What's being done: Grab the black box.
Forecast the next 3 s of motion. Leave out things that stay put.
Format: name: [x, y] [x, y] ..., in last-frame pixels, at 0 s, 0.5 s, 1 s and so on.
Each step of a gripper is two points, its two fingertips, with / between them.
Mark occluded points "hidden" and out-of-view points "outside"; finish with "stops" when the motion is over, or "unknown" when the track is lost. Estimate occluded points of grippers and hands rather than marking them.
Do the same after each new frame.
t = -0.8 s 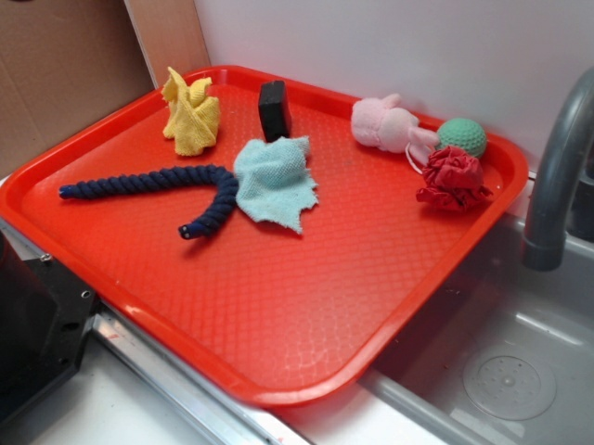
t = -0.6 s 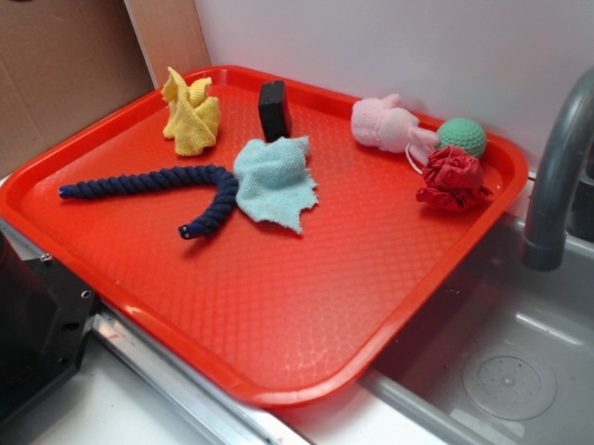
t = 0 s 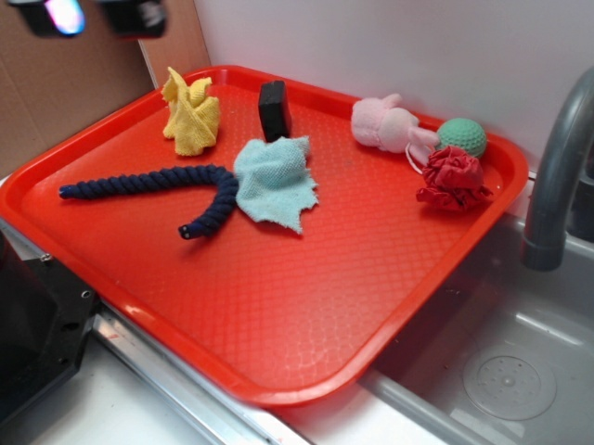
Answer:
black box: [274, 111] [274, 111] [274, 111] [274, 111] [269, 112] [242, 94] [176, 41]
yellow cloth: [191, 114] [191, 114] [191, 114] [191, 114] [194, 117] [198, 121] [200, 121]
robot's right gripper: [73, 42]/[138, 43] [127, 53]/[196, 40] [149, 60]/[217, 46] [223, 85]/[286, 78] [255, 115]/[314, 107] [255, 122]/[293, 119] [149, 20]/[188, 27]

